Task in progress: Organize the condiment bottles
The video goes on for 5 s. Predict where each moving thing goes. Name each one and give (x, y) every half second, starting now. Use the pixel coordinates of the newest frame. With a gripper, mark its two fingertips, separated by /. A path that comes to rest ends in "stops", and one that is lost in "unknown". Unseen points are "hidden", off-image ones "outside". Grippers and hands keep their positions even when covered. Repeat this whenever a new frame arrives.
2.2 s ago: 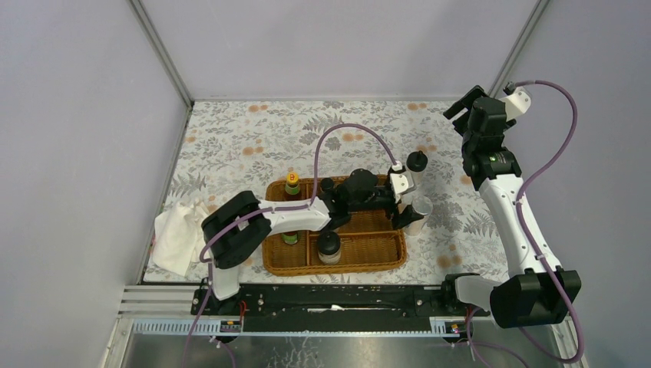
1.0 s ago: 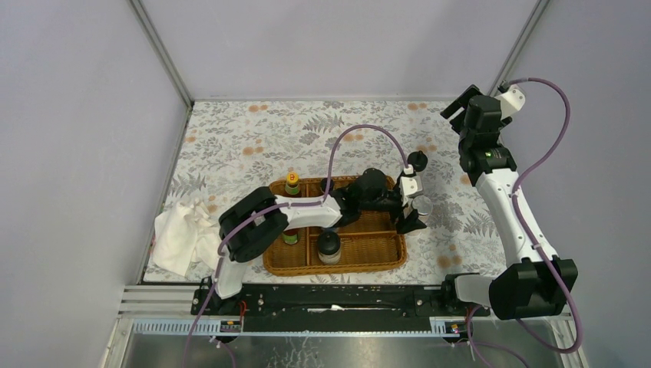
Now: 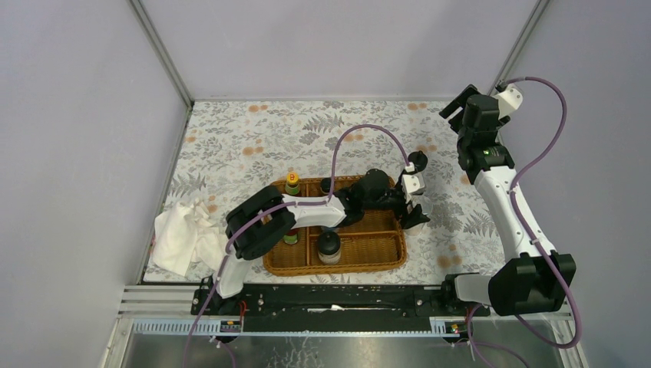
silver-lidded spice jar: (417, 217) (417, 217) (417, 216) (417, 213) (418, 196) (407, 193) (394, 196) (388, 197) (383, 199) (380, 203) (377, 207)
robot's left gripper: (422, 193)/(430, 217) (424, 193)/(430, 210) (424, 193)/(430, 210) (423, 191)/(430, 208) (430, 177)/(438, 195) (411, 168)/(421, 187) (394, 175)/(406, 192) (385, 173)/(398, 190) (384, 176)/(398, 192) (378, 183)/(394, 197) (372, 185)/(389, 198)

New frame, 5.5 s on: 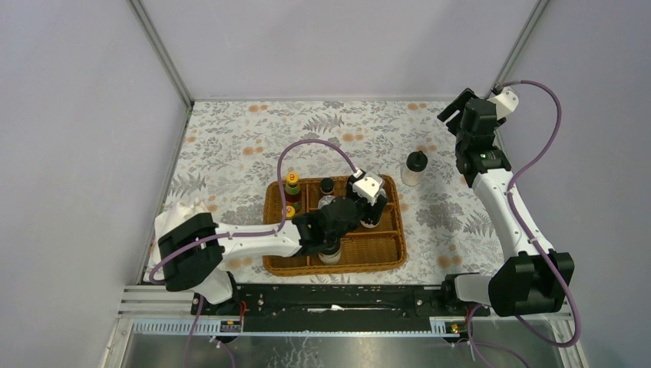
robot's left gripper: (371, 187)/(388, 200) (371, 193)/(388, 205) (373, 195)/(389, 207) (369, 193)/(391, 207) (382, 156)/(410, 173) (377, 153)/(406, 170) (369, 151)/(398, 167) (368, 153)/(397, 169) (367, 155)/(395, 171) (350, 145)/(381, 158) (329, 140)/(362, 149)
robot's right gripper: (450, 106)/(470, 122) (449, 108)/(469, 123) (448, 108)/(468, 123) (445, 108)/(467, 124) (433, 112)/(457, 127) (413, 138)/(439, 147) (407, 153)/(433, 161) (408, 158)/(429, 164) (409, 158)/(427, 163) (406, 153)/(427, 158) (402, 157)/(425, 160)

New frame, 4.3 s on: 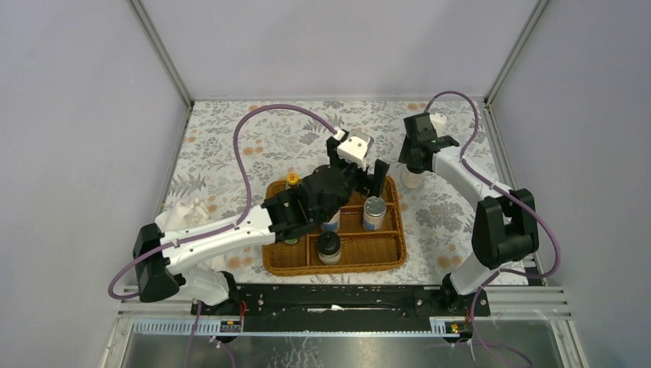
black-capped white shaker: (414, 171) (409, 168) (416, 186) (421, 212) (417, 230) (406, 235) (391, 244) (382, 250) (378, 249) stops
robot's left gripper: (359, 150)/(389, 164) (335, 141)/(367, 152) (323, 140)/(356, 149) (320, 141)/(352, 150) (318, 141)/(351, 149) (316, 138)/(349, 146) (315, 136)/(347, 144) (312, 135)/(345, 142) (297, 126)/(330, 132) stops
robot's right gripper: (408, 159)/(427, 165) (402, 150)/(425, 154) (417, 172)/(441, 174) (422, 203)/(445, 205) (415, 224)/(437, 224) (401, 222)/(423, 220) (383, 234)/(403, 226) (372, 244)/(392, 232) (367, 243)/(385, 230) stops

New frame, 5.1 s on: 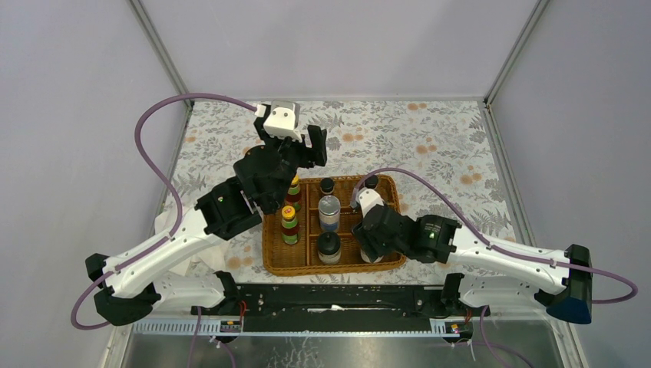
robot's left gripper: (295, 126)/(327, 131) (295, 126)/(327, 131) (296, 126)/(328, 132) (296, 128)/(328, 134) (295, 129)/(327, 135) (296, 131)/(327, 137) (295, 131)/(327, 137) (295, 131)/(327, 137) (295, 131)/(327, 137) (290, 91)/(329, 97) (236, 58)/(272, 55)
robot's right gripper: (363, 246)/(380, 232) (363, 249)/(379, 235) (363, 249)/(380, 235) (364, 249)/(380, 236) (364, 249)/(381, 237) (364, 249)/(382, 236) (363, 250)/(384, 235) (360, 247)/(382, 231) (359, 241)/(381, 226) (358, 159)/(394, 146) (415, 79)/(455, 77)

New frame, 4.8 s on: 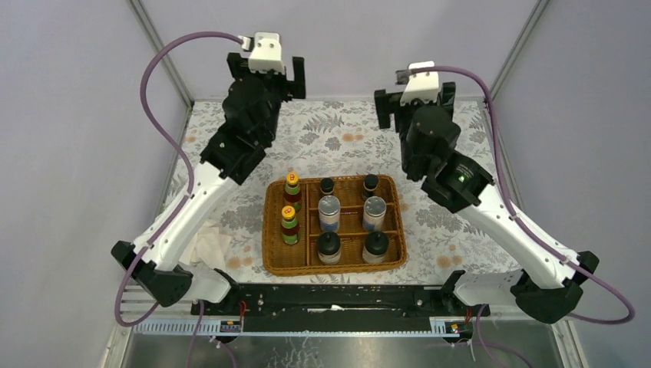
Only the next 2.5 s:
robot's left gripper: (256, 62)/(296, 64) (226, 102)/(254, 94) (238, 114)/(266, 112) (243, 109)/(271, 112) stops
robot's right gripper: (391, 97)/(432, 92) (433, 87)/(464, 90) (424, 99)/(453, 101) (419, 105)/(448, 105) (421, 108)/(449, 110) (420, 111)/(448, 113)

